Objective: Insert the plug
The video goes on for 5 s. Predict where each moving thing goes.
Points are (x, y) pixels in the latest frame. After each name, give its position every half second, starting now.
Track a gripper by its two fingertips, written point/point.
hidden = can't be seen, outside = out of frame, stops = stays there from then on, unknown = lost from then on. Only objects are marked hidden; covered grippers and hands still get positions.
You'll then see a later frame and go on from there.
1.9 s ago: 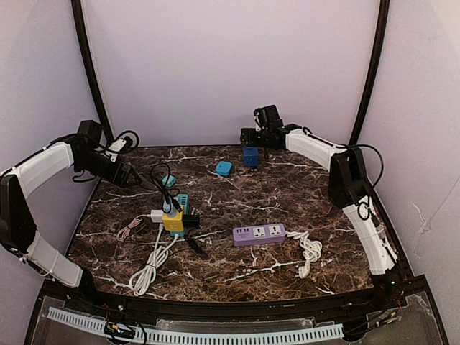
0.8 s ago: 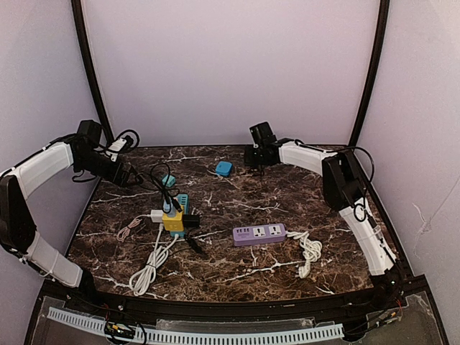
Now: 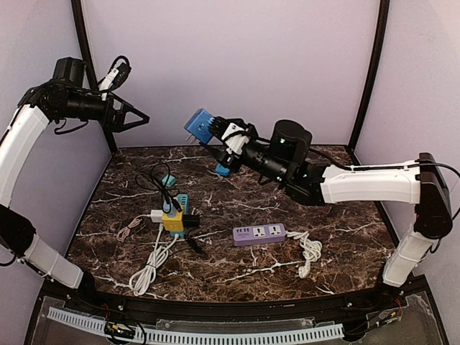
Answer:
dark blue cube adapter: (201, 126) (175, 141) (180, 161) (186, 182) (191, 202) (190, 215) (204, 220) (244, 208) (273, 205) (279, 215) (280, 220)
robot's left gripper: (132, 109)/(145, 120) (165, 125)/(168, 136) (168, 140)/(168, 146) (173, 150)/(172, 156) (184, 195)/(180, 205) (190, 207)/(184, 218) (190, 206)/(182, 222) (161, 136)/(170, 156) (147, 163)/(159, 181) (144, 160)/(156, 180) (150, 150)/(160, 169)
robot's right gripper: (201, 143)/(213, 123) (178, 158)/(187, 134) (176, 158)/(185, 135) (176, 178)/(188, 137) (206, 221)/(201, 177) (198, 229)/(188, 198) (197, 231)/(189, 207) (227, 188)/(243, 178) (267, 208)/(286, 207) (272, 220)/(289, 218) (272, 221)/(290, 219)

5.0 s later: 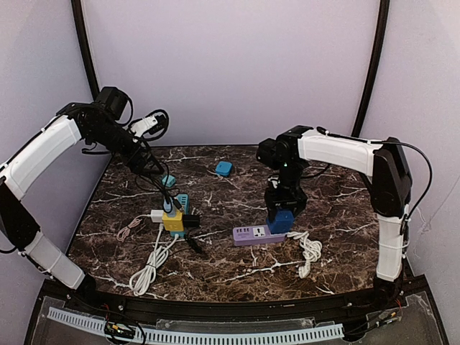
dark blue cube adapter: (280, 221) (280, 222) (280, 222) (280, 201) (276, 178) (270, 176) (264, 174) (260, 176) (261, 180) (259, 182) (276, 201)
robot's left gripper: (150, 150)/(160, 169) (150, 151)/(160, 169) (155, 152)/(163, 169) (202, 156)/(205, 177) (202, 143)/(196, 185) (254, 158)/(252, 197) (255, 163)/(256, 177) (250, 167)/(252, 184) (253, 171)/(253, 189) (251, 172)/(252, 188) (230, 187)/(236, 224)
robot's right gripper: (272, 221)/(290, 219) (271, 223)/(289, 220) (271, 223)/(290, 221) (274, 218)/(292, 216) (268, 178)/(286, 180) (258, 177)/(274, 179) (255, 175)/(270, 176) (286, 180)/(290, 146) (269, 200)/(266, 155) (255, 189)/(254, 164) (275, 208)/(274, 189)

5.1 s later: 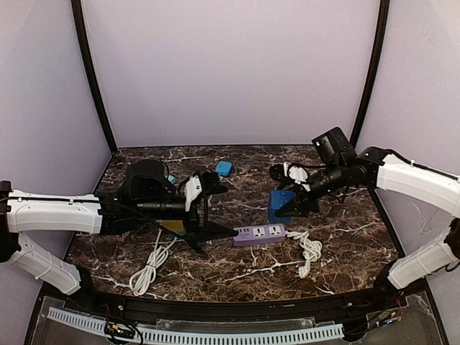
dark blue cube adapter: (281, 206) (278, 217) (276, 221) (274, 223) (273, 224) (271, 224) stops
robot's left gripper: (227, 190)/(234, 226) (215, 197)/(226, 229) (212, 193)/(226, 223) (212, 192)/(225, 222) (207, 190)/(221, 218) (204, 187)/(218, 216) (199, 142)/(212, 183) (138, 96)/(166, 118) (113, 121)/(142, 133) (123, 126)/(148, 138) (125, 126)/(150, 137)
robot's right gripper: (276, 213)/(275, 195) (275, 226)/(272, 211) (273, 228)/(270, 213) (274, 230)/(272, 215) (271, 232)/(269, 217) (266, 234)/(265, 212) (254, 185)/(258, 158) (247, 133)/(265, 120) (225, 156)/(241, 153) (213, 165)/(225, 164) (200, 180)/(213, 174)

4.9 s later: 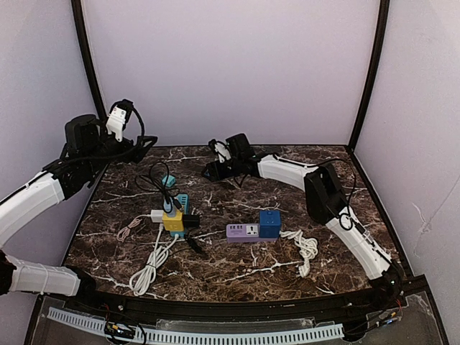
light blue flat plug: hidden hidden (216, 171) (200, 181) (190, 185) (184, 186) stops
robot's left gripper: (124, 126)/(150, 137) (126, 127)/(150, 139) (128, 129)/(152, 141) (134, 136)/(157, 148) (131, 143)/(148, 155) (171, 164)/(180, 177) (173, 180)/(183, 191) (178, 183)/(187, 193) (186, 185)/(186, 186) (191, 141)/(191, 141) (184, 148)/(196, 164)
robot's right gripper: (203, 175)/(215, 172) (203, 182)/(215, 174) (214, 148)/(225, 150) (205, 171)/(212, 173) (190, 193)/(197, 194) (235, 146)/(248, 146) (242, 171)/(257, 170) (242, 172)/(257, 171) (243, 174)/(259, 173) (259, 148)/(276, 147) (267, 160)/(284, 158)

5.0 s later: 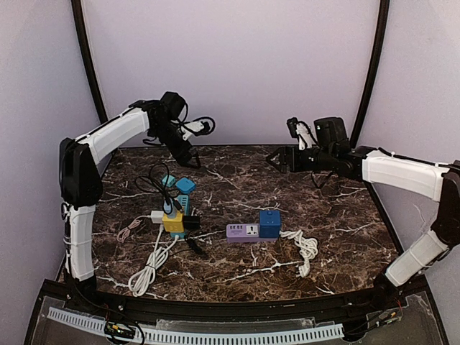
light blue flat plug: (185, 185) (186, 185) (189, 187) (212, 198) (215, 181) (224, 165) (235, 182) (239, 193) (236, 191) (248, 191) (256, 185)
robot's left gripper: (184, 148)/(196, 164) (175, 174)/(187, 187) (180, 184)/(188, 193) (207, 196)/(209, 203) (210, 183)/(211, 192) (228, 140)/(223, 152) (238, 176)/(228, 185) (242, 179)/(232, 187) (237, 180)/(227, 187) (225, 134)/(224, 176) (240, 172)/(239, 193)
robot's right gripper: (267, 160)/(284, 158) (264, 172)/(282, 170) (262, 172)/(280, 169) (262, 174)/(281, 171) (266, 165)/(286, 163) (285, 148)/(302, 143) (279, 159)/(290, 148) (247, 197)/(256, 184) (237, 191)/(238, 190) (255, 193)/(256, 190) (267, 187)/(267, 182)

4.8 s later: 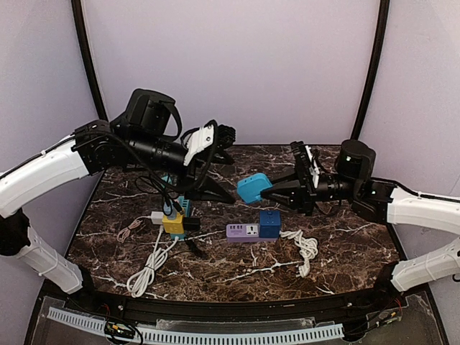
light blue flat plug: (254, 188) (260, 182) (264, 177) (263, 179) (260, 177) (258, 178) (257, 184) (254, 186) (253, 185) (251, 190) (247, 197)
robot's left gripper: (232, 160)/(232, 190) (251, 174)/(252, 184) (254, 177)/(254, 178) (253, 180)/(253, 181) (250, 176)/(250, 178) (249, 178)/(249, 179) (248, 182)/(248, 184) (246, 183)/(246, 184) (244, 184)/(244, 185) (241, 189)/(242, 190) (239, 194)/(239, 196)
robot's right gripper: (262, 193)/(261, 188) (269, 184)/(269, 179) (267, 195)/(267, 173) (257, 198)/(258, 190) (258, 200)/(258, 197) (262, 207)/(263, 190) (256, 208)/(255, 187) (252, 199)/(252, 189) (253, 198)/(253, 194) (260, 203)/(260, 187) (261, 203)/(259, 192)

